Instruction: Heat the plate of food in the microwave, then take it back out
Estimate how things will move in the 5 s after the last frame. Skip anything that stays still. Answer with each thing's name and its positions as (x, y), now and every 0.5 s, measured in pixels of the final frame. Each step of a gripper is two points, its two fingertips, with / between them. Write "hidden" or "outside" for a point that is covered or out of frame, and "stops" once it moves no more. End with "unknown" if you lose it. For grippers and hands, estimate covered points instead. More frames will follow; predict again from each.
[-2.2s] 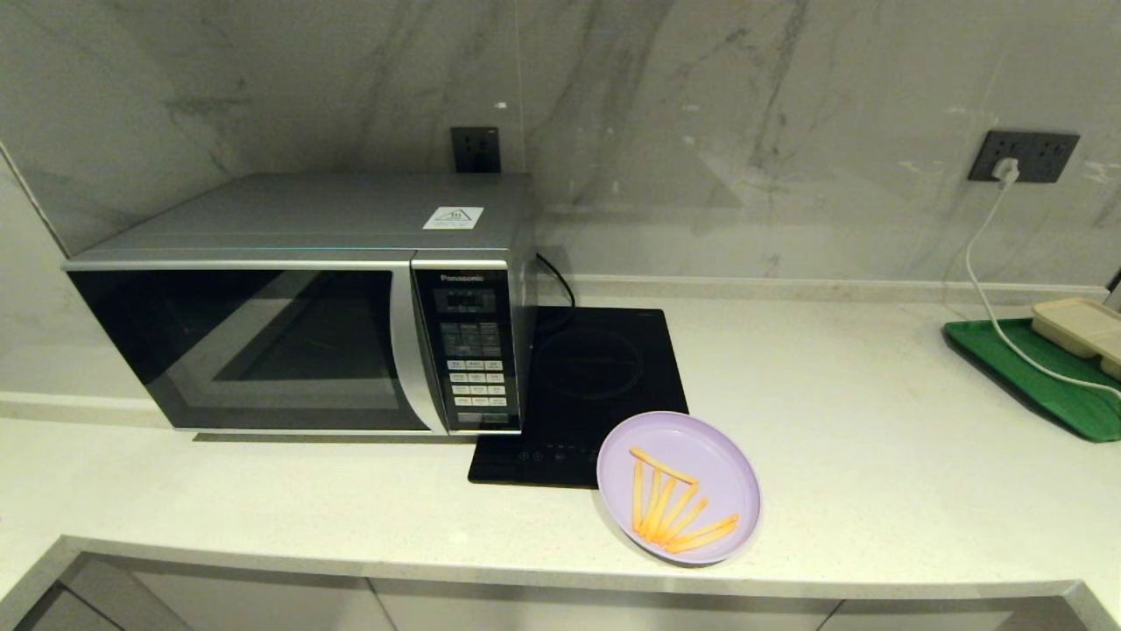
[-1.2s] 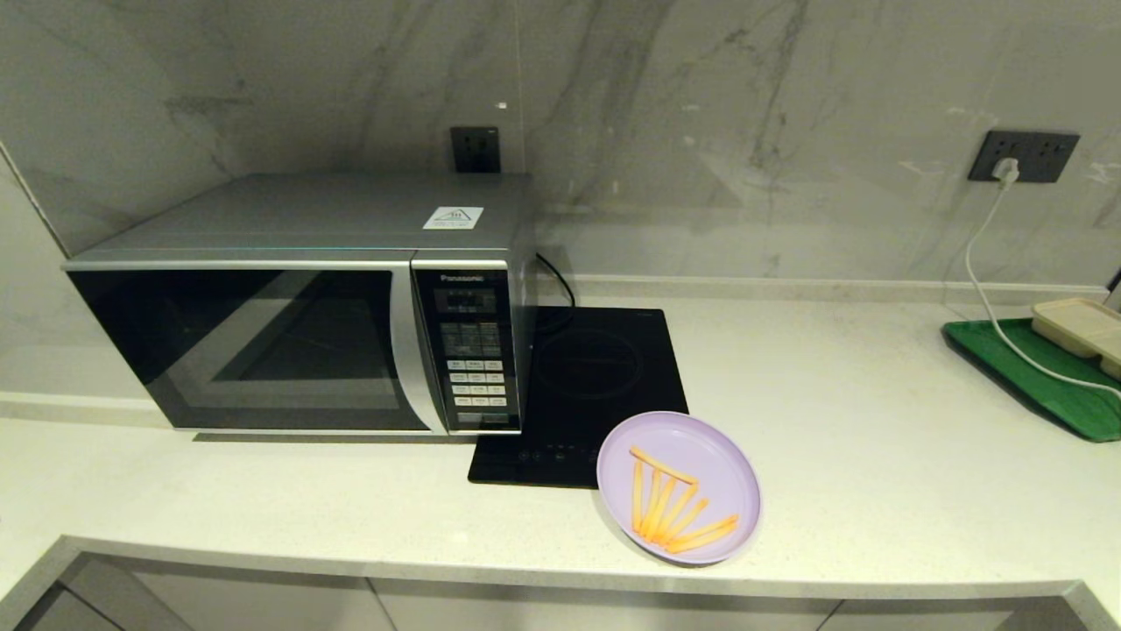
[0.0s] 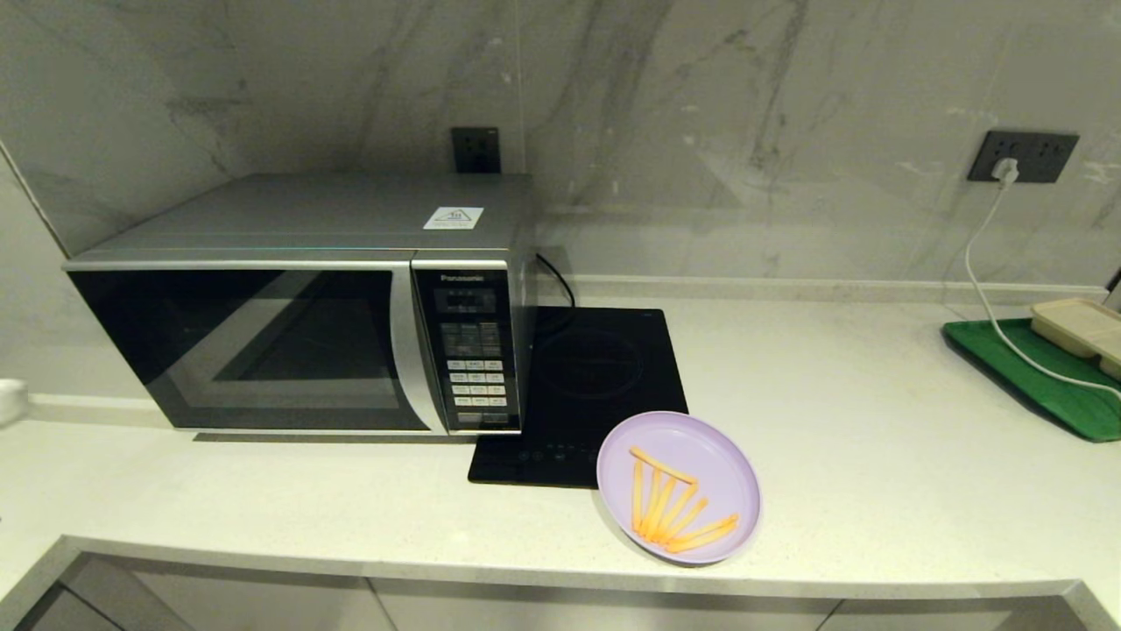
robot's left gripper: (31, 393)/(33, 393) (311, 336)/(311, 335) (342, 336)/(341, 335) (362, 396)/(360, 382) (382, 384)/(381, 380) (395, 374)/(395, 375) (408, 380)/(409, 384) (411, 386)/(411, 394) (419, 386)/(416, 408) (423, 386)/(420, 409) (404, 403)/(394, 419)

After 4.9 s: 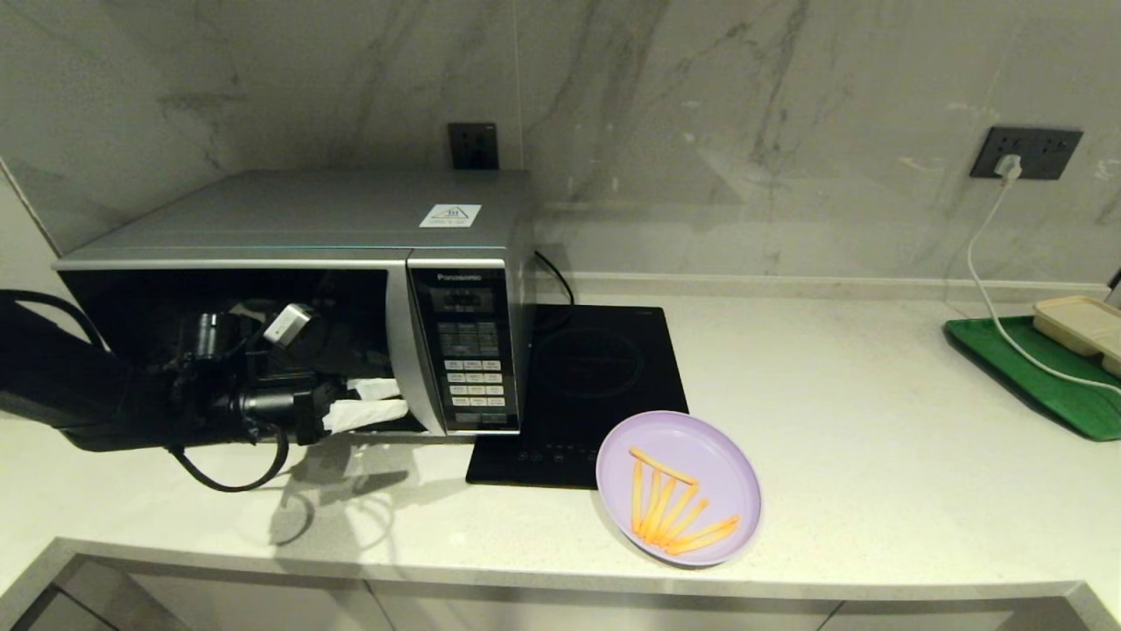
robot's left gripper: (417, 391)/(410, 410) (385, 408)/(374, 424) (392, 386)/(394, 411) (422, 389)/(422, 414) (431, 394)/(431, 420) (431, 388)/(431, 412) (428, 388)/(425, 407) (388, 407)/(362, 389) (353, 436)/(371, 455) (235, 410)/(294, 440) (206, 384)/(257, 403)

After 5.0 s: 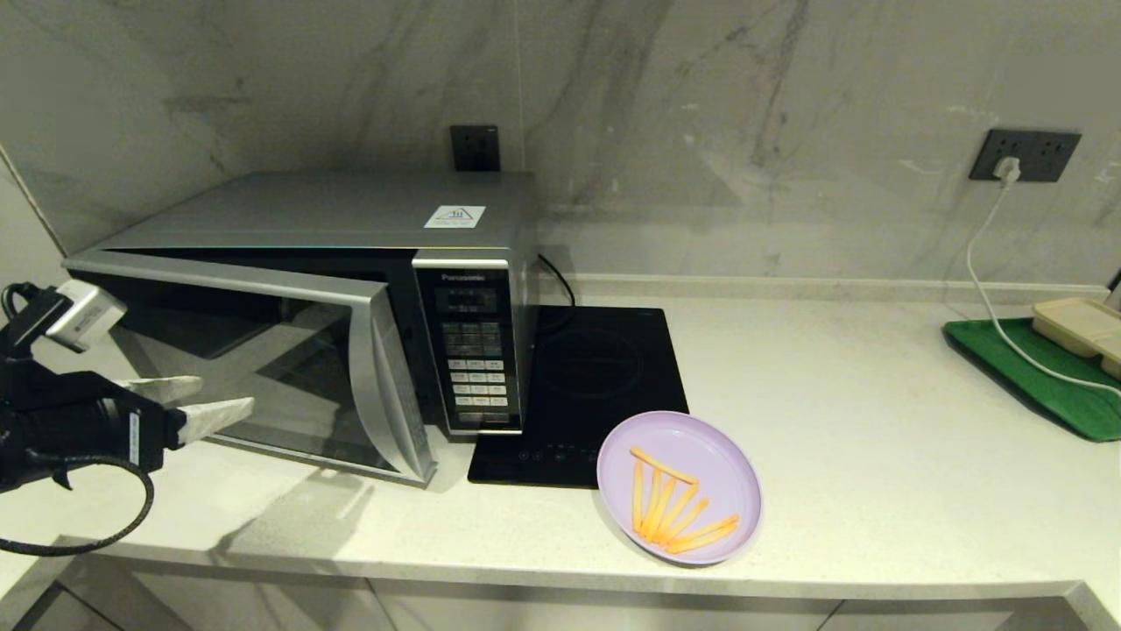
microwave door: (263, 365) (263, 365) (263, 365) (263, 365) (261, 366) (258, 370) (246, 383) (216, 414) (172, 444) (89, 459) (69, 456)
robot's left gripper: (206, 384)/(257, 403) (209, 285)/(211, 286) (275, 260)/(277, 260) (320, 255)/(322, 255) (342, 267)/(345, 267) (352, 277)/(354, 277) (312, 292)/(315, 292) (249, 316)/(252, 316) (160, 350)/(163, 350) (77, 392)/(81, 392) (83, 393)/(87, 393)

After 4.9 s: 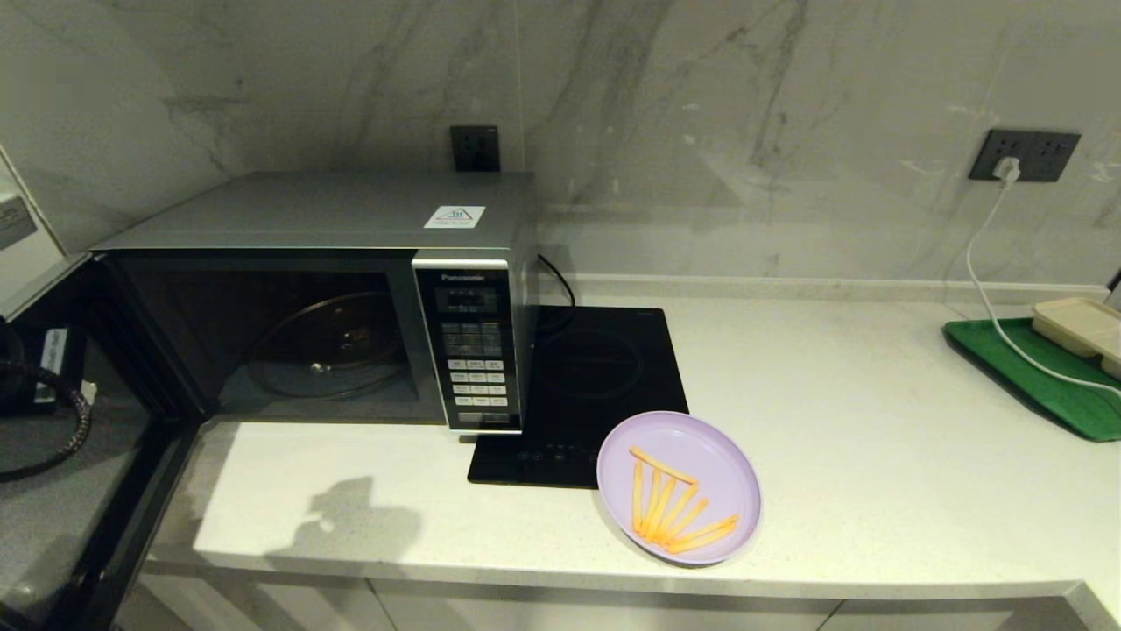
robot's left gripper: (80, 392)/(84, 392) (52, 398)/(56, 397) outside outside outside (97, 362)/(101, 362) (364, 386)/(367, 385) (462, 423)/(515, 421) (492, 469)/(577, 475) (512, 491)/(607, 495) (536, 490)/(628, 500)

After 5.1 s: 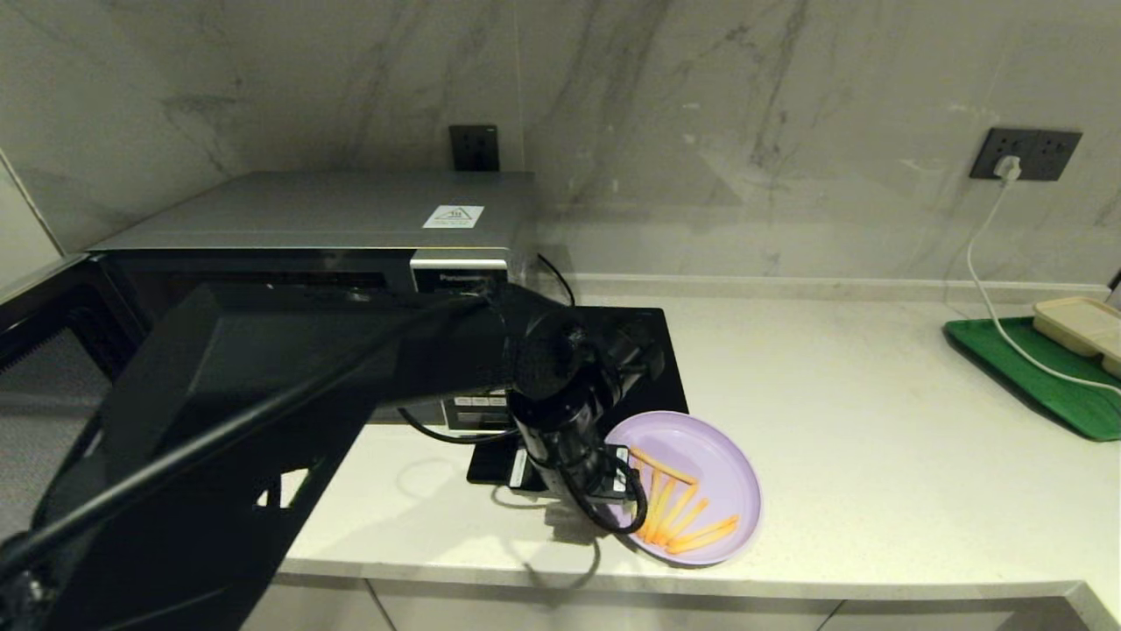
purple plate of fries: (680, 487) (680, 487) (680, 489) (680, 491) (666, 514) (667, 515) (668, 508) (669, 501) (680, 484) (677, 466) (643, 459)
robot's left gripper: (537, 496)/(628, 506) (541, 504)/(631, 515) (550, 494)/(635, 501) (537, 494)/(619, 501) (559, 498)/(599, 502) (578, 501)/(589, 502) (577, 490)/(583, 491) (584, 484)/(587, 484) (600, 472)/(603, 471) (602, 454)/(606, 453) (564, 463)/(567, 462)

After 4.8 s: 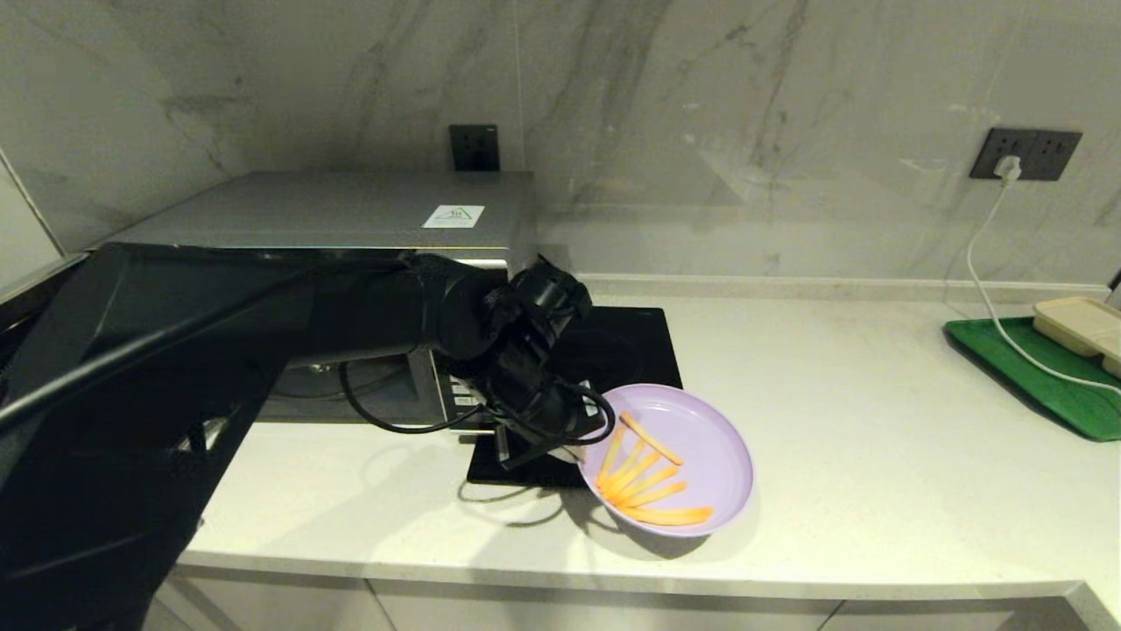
purple plate of fries: (666, 459) (609, 460) (545, 475) (464, 464) (383, 453) (324, 435) (309, 403) (302, 379) (314, 354) (327, 336) (333, 334)
robot's left gripper: (583, 459)/(586, 457) (523, 462)/(526, 461) (449, 484)/(452, 482) (356, 486)/(359, 483) (283, 486)/(287, 483) (228, 482)/(232, 479) (234, 447)/(236, 444) (250, 418)/(252, 415) (269, 404)/(270, 401) (302, 370)/(303, 367) (310, 371)/(311, 368)

